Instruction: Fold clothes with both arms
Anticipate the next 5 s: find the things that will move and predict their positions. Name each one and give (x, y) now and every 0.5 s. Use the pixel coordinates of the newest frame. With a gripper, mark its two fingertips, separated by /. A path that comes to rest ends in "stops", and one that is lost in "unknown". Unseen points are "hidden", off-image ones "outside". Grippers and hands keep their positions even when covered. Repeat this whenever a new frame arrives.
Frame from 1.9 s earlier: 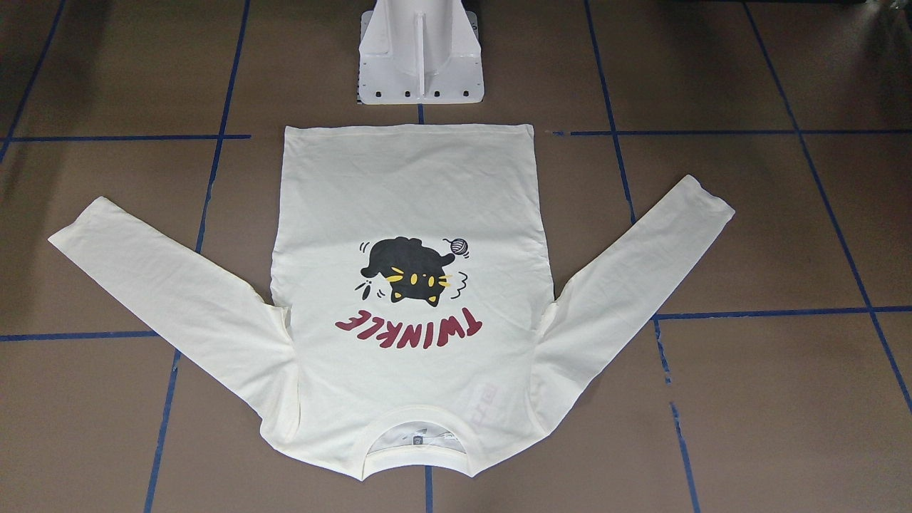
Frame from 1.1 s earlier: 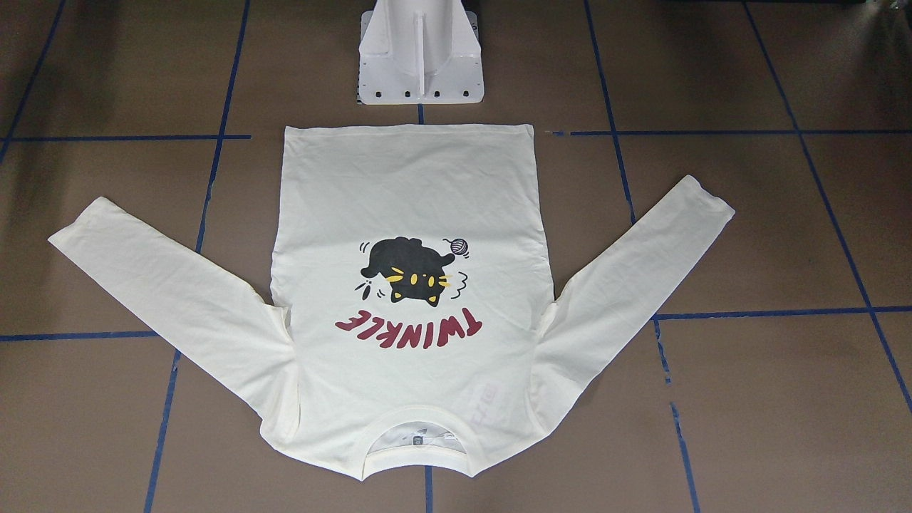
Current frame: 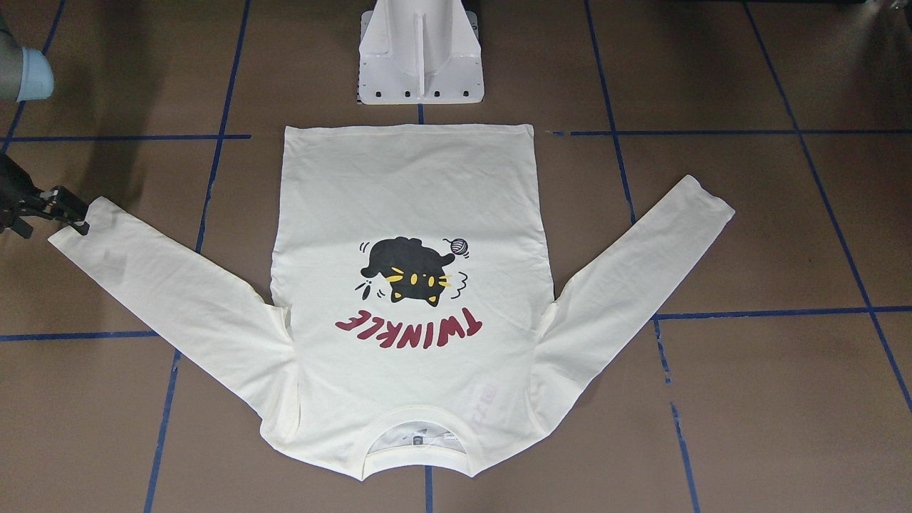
white long-sleeve cat shirt: (406, 296) (406, 296) (406, 296) (406, 296) (406, 296) (407, 296) (417, 299) (431, 298) (441, 297) stops
robot's right gripper: (87, 233)/(35, 236) (99, 225)/(48, 228) (97, 221)/(47, 222) (98, 223)/(55, 224) (91, 226)/(76, 226) (90, 226)/(89, 226) (129, 258)/(128, 258) (254, 348)/(252, 349) (424, 324)/(422, 325) (502, 275)/(500, 276) (536, 246)/(535, 246)

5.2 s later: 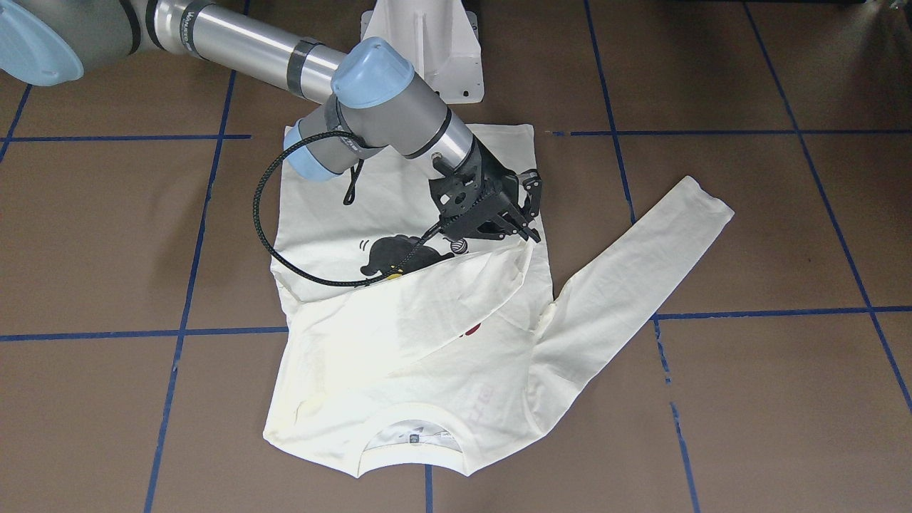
robot's left gripper: outside outside outside/(900, 238) (801, 225)/(749, 231) (750, 207)/(710, 219) (755, 214)/(720, 226) (736, 210)/(700, 221) (732, 206)/(698, 216) (731, 203)/(699, 212) (727, 204)/(702, 211) (723, 205)/(702, 210)
robot's right gripper: (540, 241)/(539, 242) (555, 219)/(529, 235) (531, 245)/(479, 263) (380, 325)/(322, 327) (214, 359)/(151, 363) (186, 360)/(122, 366) stops

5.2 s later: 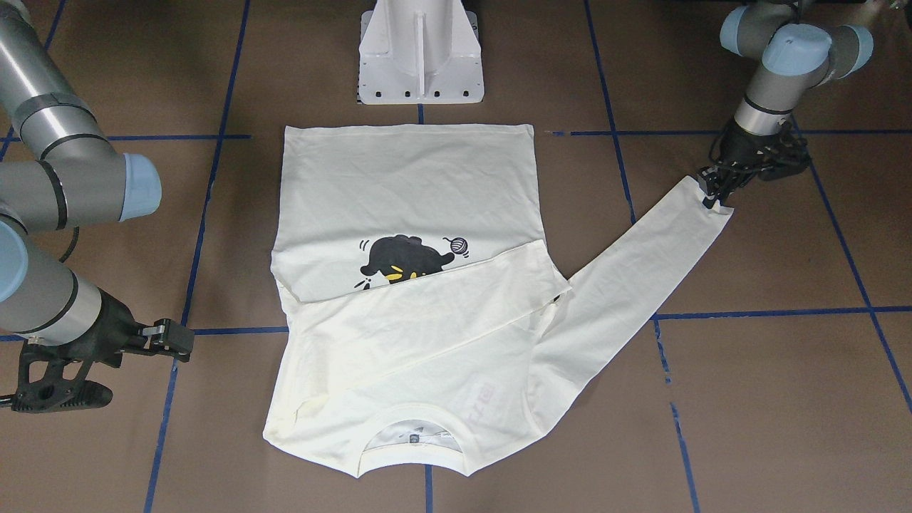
white long-sleeve cat shirt: (446, 295) (445, 295) (441, 296) (433, 297) (424, 299) (419, 298) (414, 297) stops
robot's left gripper: (718, 206)/(704, 210) (704, 203)/(704, 203) (673, 203)/(673, 203) (602, 232)/(602, 232) (510, 242)/(509, 242) (385, 220)/(385, 220) (306, 224)/(305, 224) (300, 231)/(266, 230) (334, 236)/(279, 230) (429, 248)/(373, 241) (549, 225)/(492, 214)
robot's right gripper: (187, 357)/(124, 363) (185, 356)/(122, 361) (170, 353)/(107, 358) (140, 344)/(77, 346) (122, 342)/(59, 343) (117, 341)/(55, 341) (117, 340)/(54, 341) (120, 340)/(58, 340) (144, 314)/(83, 315) (216, 245)/(163, 242) (294, 187)/(247, 182)

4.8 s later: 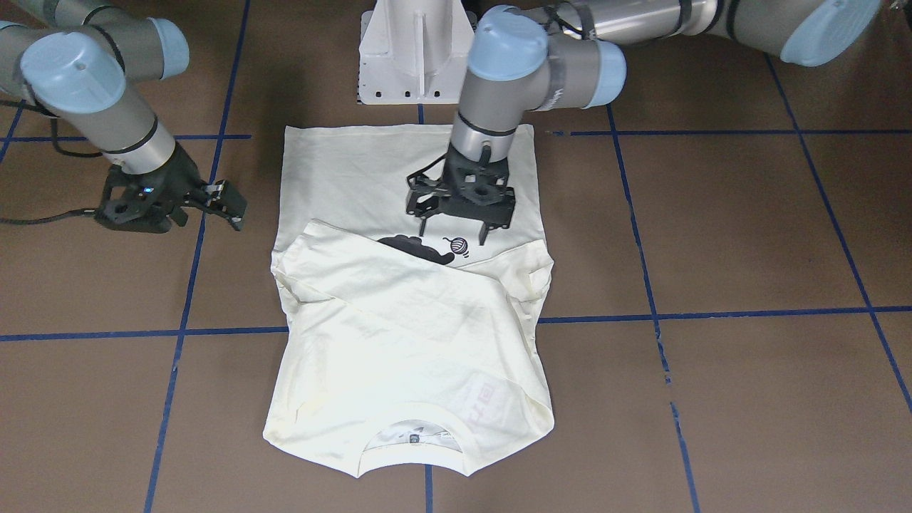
robot's left gripper: (508, 240)/(453, 230) (566, 200)/(508, 189) (569, 184)/(510, 174) (560, 178)/(501, 168) (555, 176)/(497, 165) (548, 172)/(491, 162) (542, 170)/(485, 159) (539, 168)/(483, 158) (519, 139)/(472, 139) (528, 126)/(486, 132) (534, 125)/(494, 132)
robot's right gripper: (259, 215)/(209, 211) (321, 158)/(277, 154) (324, 137)/(282, 132) (309, 136)/(267, 130) (308, 136)/(272, 131) (307, 135)/(277, 131) (298, 132)/(291, 131) stops

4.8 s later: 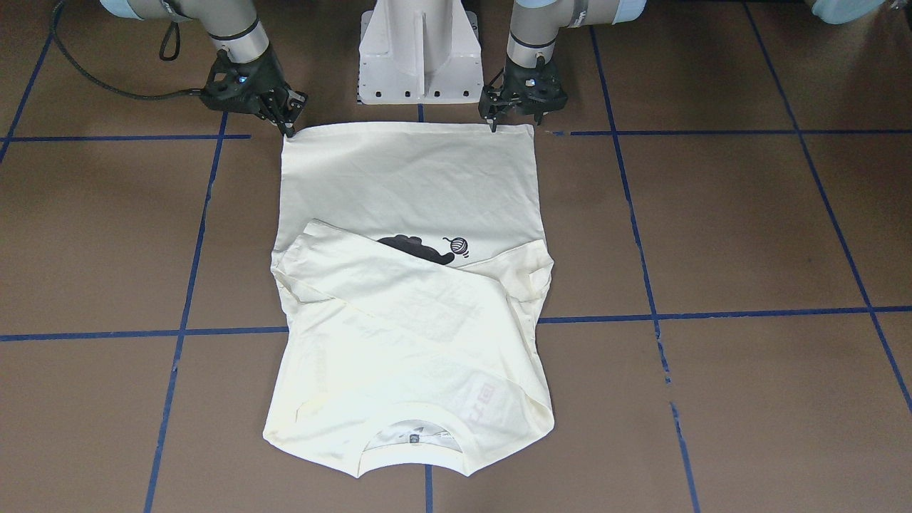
white long-sleeve cat shirt: (410, 296) (410, 296) (410, 296) (410, 296) (410, 295) (409, 288) (407, 260) (405, 232) (403, 225) (403, 250) (403, 275)
robot's left gripper: (533, 125)/(492, 131) (536, 129)/(498, 136) (541, 133)/(509, 139) (532, 135)/(515, 138) (520, 130)/(520, 130) (515, 108)/(515, 108) (516, 80)/(515, 80) (524, 47)/(524, 47) (514, 62)/(514, 62) (539, 162)/(539, 162) (559, 237)/(558, 237)
robot's right gripper: (292, 136)/(291, 136) (293, 136)/(292, 136) (293, 136)/(292, 136) (292, 137)/(291, 137) (290, 136)/(290, 136) (280, 122)/(280, 122) (278, 64)/(277, 64) (287, 29)/(287, 29) (279, 61)/(278, 61) (259, 157)/(258, 157) (248, 259)/(247, 259)

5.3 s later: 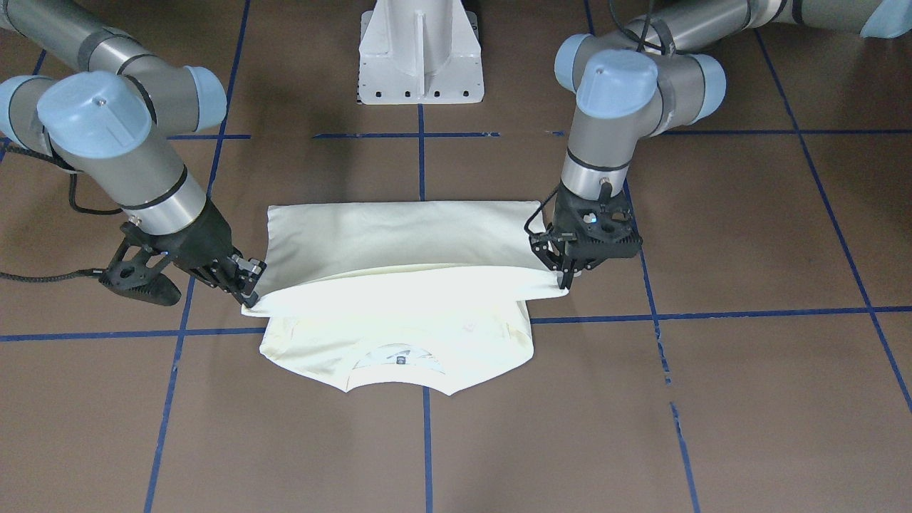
white long-sleeve cat shirt: (403, 291) (404, 293) (405, 295) (406, 296) (407, 296) (407, 296) (403, 292) (395, 285) (386, 278) (368, 252) (347, 224)
robot's left gripper: (563, 290)/(562, 290) (573, 325)/(573, 325) (562, 332)/(562, 332) (562, 331)/(556, 331) (582, 321)/(529, 321) (571, 292)/(514, 290) (573, 284)/(515, 281) (575, 284)/(518, 281) (576, 284)/(518, 281) (575, 283)/(518, 280) (556, 265)/(501, 262)
robot's right gripper: (253, 304)/(252, 304) (250, 333)/(249, 332) (259, 336)/(258, 336) (267, 332)/(263, 332) (283, 327)/(245, 321) (288, 253)/(241, 250) (300, 230)/(256, 229) (292, 227)/(276, 227) (276, 202)/(275, 202) (269, 109)/(268, 109) (285, 85)/(260, 90)

